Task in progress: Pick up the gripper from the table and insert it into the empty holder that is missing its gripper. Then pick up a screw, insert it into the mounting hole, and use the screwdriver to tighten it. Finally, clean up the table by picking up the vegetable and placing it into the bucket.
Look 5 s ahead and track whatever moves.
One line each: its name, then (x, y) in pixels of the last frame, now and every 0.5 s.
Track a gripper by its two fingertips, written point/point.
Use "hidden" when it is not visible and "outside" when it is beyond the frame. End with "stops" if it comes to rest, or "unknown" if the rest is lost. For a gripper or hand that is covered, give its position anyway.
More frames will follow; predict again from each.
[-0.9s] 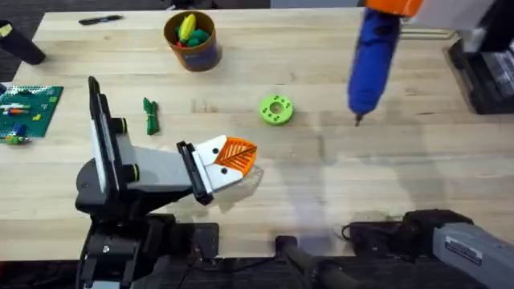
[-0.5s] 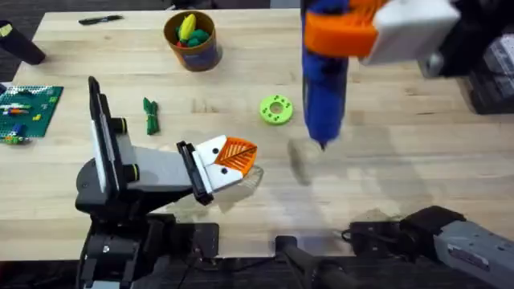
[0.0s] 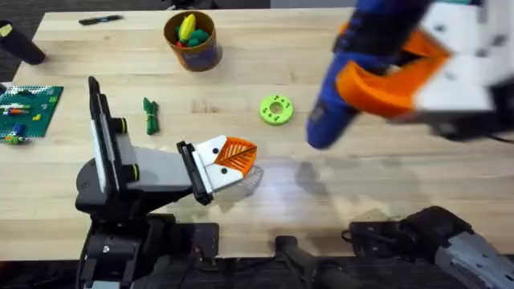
blue electric screwdriver: (369, 53) (268, 56) (239, 62) (215, 68) (197, 74) (195, 76) (194, 79) (194, 80) (199, 62) (209, 31) (292, 33)
right gripper: (338, 74)/(344, 27) (255, 58)/(265, 34) (224, 73)/(235, 40) (200, 86)/(210, 46) (184, 94)/(192, 52) (182, 96)/(190, 55) (182, 97)/(189, 56) (181, 98)/(188, 57) (182, 65)/(190, 38) (184, 11)/(194, 4) (276, 32)/(283, 12)

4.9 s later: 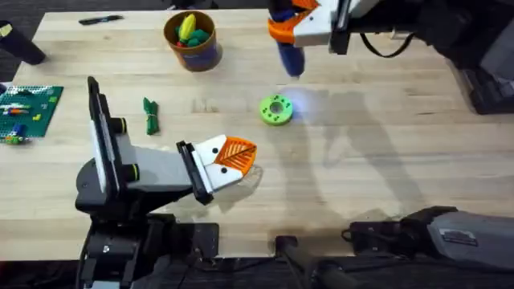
blue electric screwdriver: (286, 29) (317, 50) stops
green toy vegetable bundle: (151, 116) (151, 116) (151, 116) (151, 116) (151, 116) (151, 116) (153, 115) (157, 115) (161, 115) (153, 94) (151, 48)
left gripper: (255, 144)/(257, 148) (254, 140)/(255, 143) (254, 140)/(255, 143) (240, 120)/(266, 162) (181, 104)/(224, 112) (167, 70)/(206, 79) (160, 67)/(193, 75) (159, 85)/(184, 89) (159, 103)/(175, 104) (148, 88)/(161, 88) (146, 43)/(159, 42)
right gripper: (269, 23)/(278, 4) (302, 66)/(305, 43) (305, 72)/(308, 42) (302, 59)/(335, 53) (358, 24)/(399, 36) (356, 33)/(399, 51) (358, 44)/(403, 62) (362, 56)/(409, 71) (366, 68)/(416, 79) (368, 73)/(419, 83) (368, 73)/(419, 83)

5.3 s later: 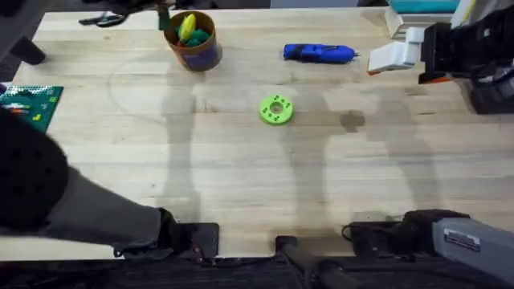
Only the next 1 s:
green toy vegetable bundle: (163, 13) (176, 25) (186, 35)
left gripper: (157, 6)/(171, 6) (165, 21)/(184, 18) (171, 33)/(195, 27)

